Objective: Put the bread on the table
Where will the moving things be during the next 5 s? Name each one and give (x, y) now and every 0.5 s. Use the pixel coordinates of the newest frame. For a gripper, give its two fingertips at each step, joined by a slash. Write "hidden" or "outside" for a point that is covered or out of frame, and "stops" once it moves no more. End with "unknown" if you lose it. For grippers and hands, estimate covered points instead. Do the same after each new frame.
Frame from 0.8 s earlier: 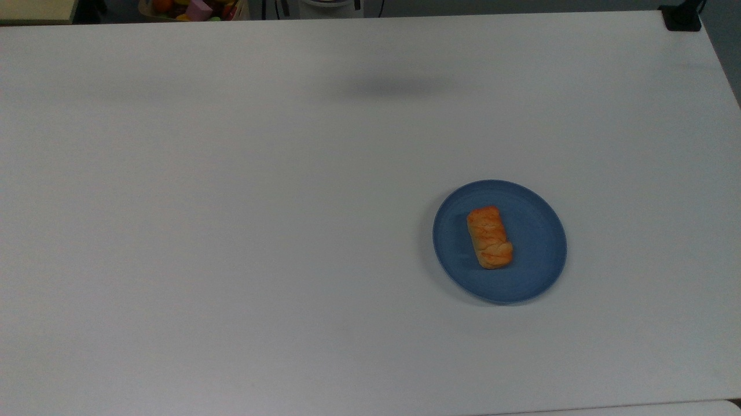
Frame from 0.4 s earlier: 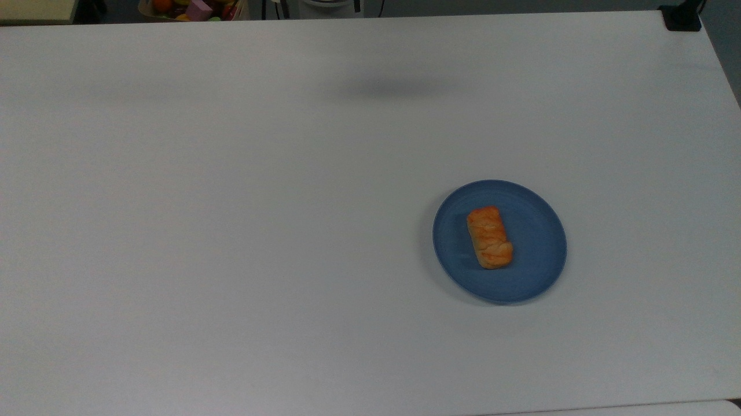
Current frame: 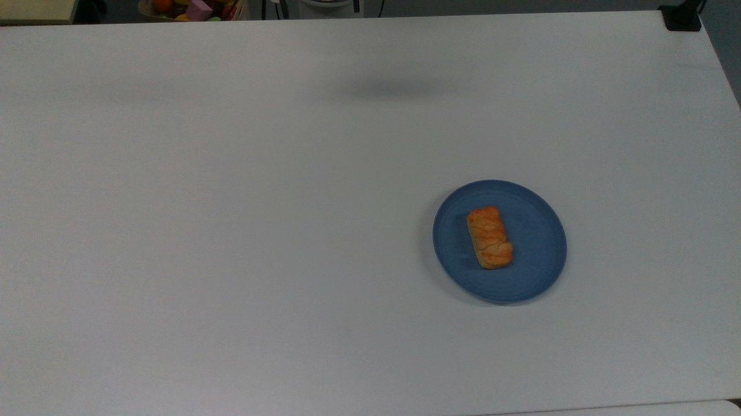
black robot gripper: (287, 18)/(357, 12) (287, 18)/(357, 13) (287, 19)/(357, 13) (289, 18)/(358, 11) (307, 33)/(376, 23) (373, 94)/(439, 84) (436, 169)/(499, 160) (465, 221)/(524, 214) (470, 240)/(527, 235) (471, 244)/(516, 240) (473, 246)/(504, 242)

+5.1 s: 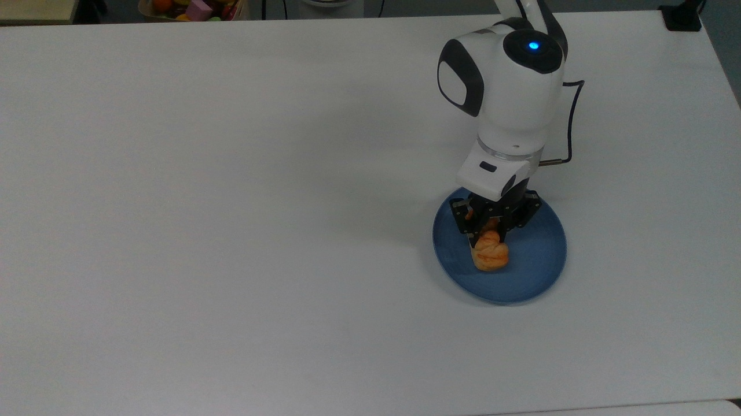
golden bread roll: (486, 239) (455, 196) (395, 122) (277, 73) (155, 43) (111, 68) (96, 111) stops
black robot gripper: (474, 246)/(501, 243) (438, 203)/(471, 198) (376, 128)/(412, 124) (260, 78)/(295, 74) (139, 45)/(173, 44) (95, 69)/(126, 69) (80, 110)/(110, 113) (67, 113)/(111, 116) (53, 105)/(105, 111) outside outside

